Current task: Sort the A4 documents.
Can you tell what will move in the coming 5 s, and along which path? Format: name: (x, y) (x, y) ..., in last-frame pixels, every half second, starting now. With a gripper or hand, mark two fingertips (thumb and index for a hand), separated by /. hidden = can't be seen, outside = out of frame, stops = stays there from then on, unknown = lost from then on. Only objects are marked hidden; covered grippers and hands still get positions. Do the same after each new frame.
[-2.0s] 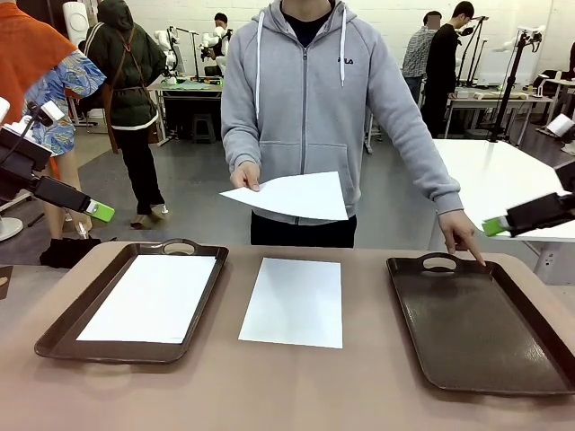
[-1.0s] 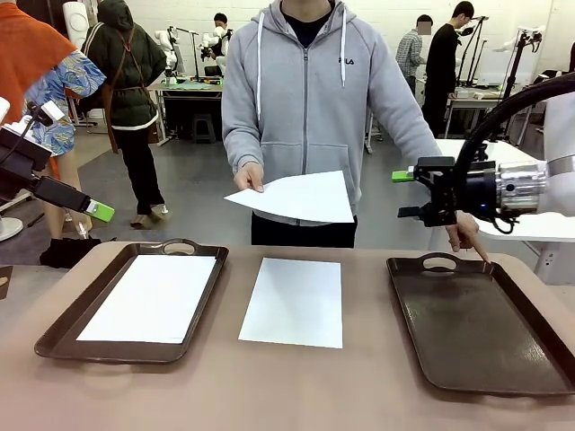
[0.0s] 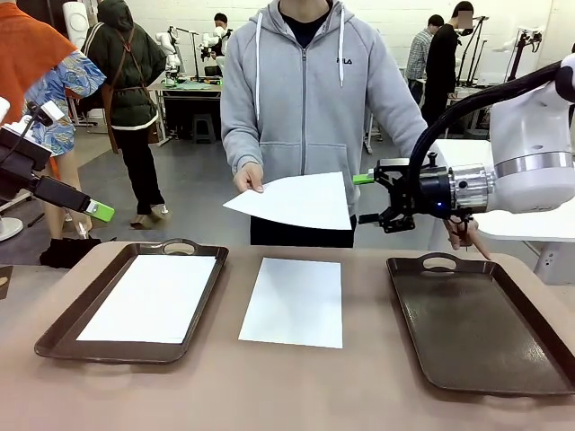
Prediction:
white A4 sheet: (298, 199) (298, 200) (298, 201) (298, 202) (296, 203) (294, 204) (298, 208) (305, 214) (313, 220) stops
hand on the left: (261, 192)/(249, 197) (261, 192)/(249, 197) (261, 193)/(249, 197) (261, 193)/(249, 198) (261, 193)/(248, 198) (261, 193)/(248, 198) (261, 201)/(250, 206) (262, 215)/(254, 220) (262, 229)/(257, 234) (257, 235)/(251, 240) (251, 240)/(244, 246)
robot's right gripper: (361, 217)/(356, 181) (344, 224)/(340, 187) (334, 216)/(332, 177) (328, 218)/(326, 187) (323, 206)/(322, 193) (322, 200)/(322, 199) stops

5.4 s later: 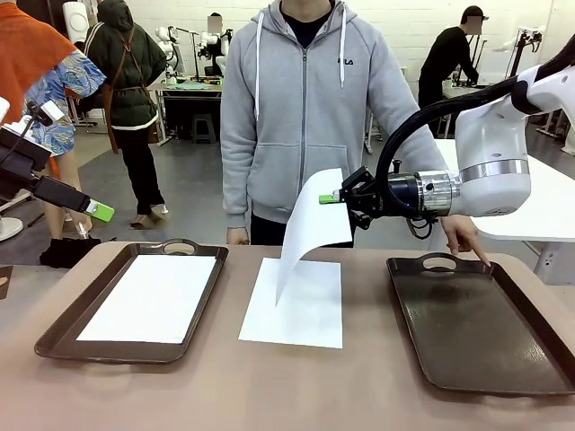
white A4 sheet: (307, 223) (333, 233) (391, 250) (427, 263) (455, 274) (459, 278) (464, 281) (458, 283) (452, 286) (452, 292) (458, 310)
hand on the right: (455, 254)/(490, 266) (455, 253)/(489, 265) (455, 252)/(489, 263) (455, 251)/(490, 261) (456, 249)/(491, 260) (456, 249)/(491, 260) (456, 249)/(491, 260) (455, 247)/(490, 258) (455, 246)/(490, 257) (456, 242)/(490, 254) (456, 241)/(490, 253)
robot's right gripper: (321, 201)/(321, 200) (337, 209)/(337, 209) (408, 221)/(408, 220) (453, 239)/(453, 238) (460, 246)/(460, 246) (459, 247)/(459, 247) (466, 253)/(466, 253) (464, 250)/(464, 250) (462, 260)/(461, 259) (464, 266)/(464, 266) (473, 282)/(473, 281)

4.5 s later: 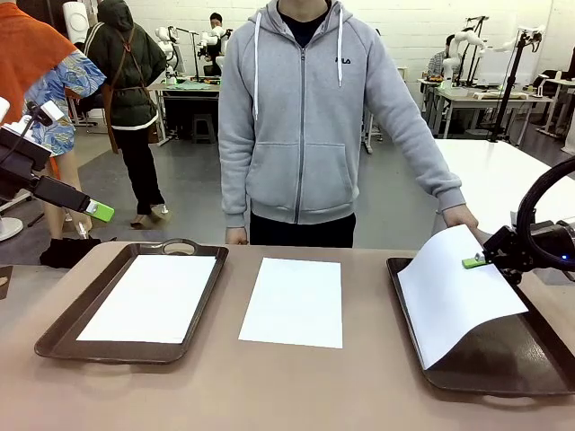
white A4 sheet: (452, 292) (458, 310) (458, 314) (461, 316) (465, 317) (468, 313) (469, 315) (469, 318) stops
hand on the right: (456, 242)/(490, 254) (456, 241)/(490, 253) (456, 243)/(488, 253) (457, 245)/(489, 254) (459, 246)/(492, 256) (462, 247)/(495, 256) (463, 249)/(495, 257) (417, 239)/(438, 245) (366, 232)/(375, 236) (355, 243)/(361, 248) (355, 246)/(362, 251)
robot's right gripper: (464, 266)/(464, 266) (473, 282)/(473, 281) (472, 295)/(471, 295) (477, 297)/(477, 297) (483, 301)/(482, 300) (486, 295)/(485, 295) (492, 299)/(479, 291) (513, 296)/(483, 282) (521, 292)/(486, 275) stops

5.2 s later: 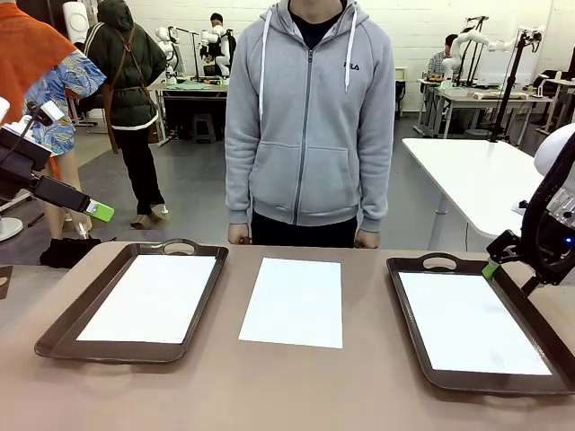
hand on the left: (249, 242)/(242, 247) (248, 242)/(241, 247) (249, 243)/(242, 249) (249, 243)/(242, 249) (249, 243)/(242, 249) (249, 244)/(241, 249) (249, 244)/(241, 250) (254, 240)/(245, 246) (255, 224)/(252, 239) (264, 251)/(255, 268) (268, 264)/(257, 267)
hand on the right: (356, 246)/(362, 251) (353, 247)/(360, 252) (353, 247)/(360, 252) (353, 247)/(360, 252) (353, 247)/(360, 252) (354, 247)/(360, 252) (353, 247)/(360, 253) (351, 243)/(359, 250) (355, 238)/(352, 247) (342, 251)/(343, 274) (332, 249)/(336, 271)
robot's right gripper: (521, 291)/(486, 274) (521, 290)/(486, 273) (520, 265)/(484, 258) (485, 228)/(470, 238) (474, 209)/(472, 220) (474, 191)/(479, 200) (490, 187)/(495, 195) (503, 183)/(507, 189) (509, 184)/(512, 189) stops

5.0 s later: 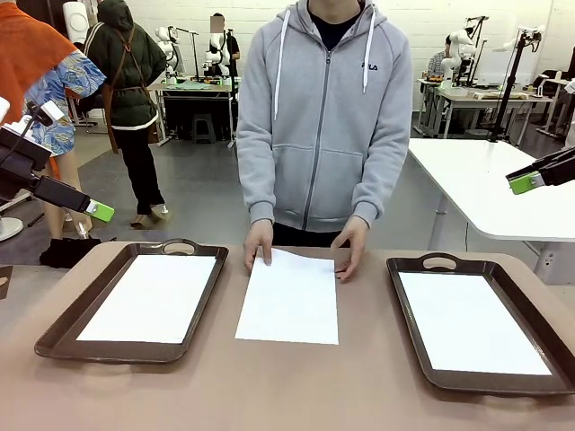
white A4 sheet: (291, 298) (298, 242) (310, 208) (318, 204) (316, 197) (313, 194) (312, 191) (318, 187) (318, 190) (310, 194) (305, 197)
hand on the left: (268, 264)/(257, 267) (274, 216)/(262, 221) (279, 193)/(267, 197) (278, 192)/(266, 196) (272, 189)/(263, 195) (269, 188)/(262, 195) (269, 186)/(265, 195) (277, 183)/(278, 192) (280, 184)/(273, 193) (273, 186)/(262, 191) (268, 187)/(256, 192)
hand on the right: (332, 249)/(336, 271) (341, 219)/(345, 236) (347, 194)/(353, 203) (350, 190)/(357, 198) (354, 188)/(362, 195) (381, 202)/(391, 212) (418, 223)/(433, 235) (477, 260)/(505, 275) (478, 260)/(505, 276) (471, 258)/(497, 275) (466, 259)/(493, 275)

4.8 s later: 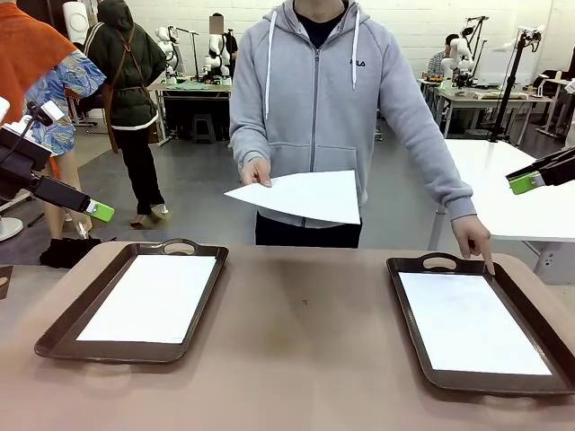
robot's right gripper: (509, 183)/(511, 189) (509, 183)/(511, 189) (503, 186)/(507, 191) (479, 183)/(487, 180) (440, 185)/(449, 166) (412, 197)/(417, 169) (385, 205)/(385, 174) (357, 210)/(357, 175) (341, 208)/(342, 171) (335, 209)/(336, 180) (333, 199)/(334, 187)

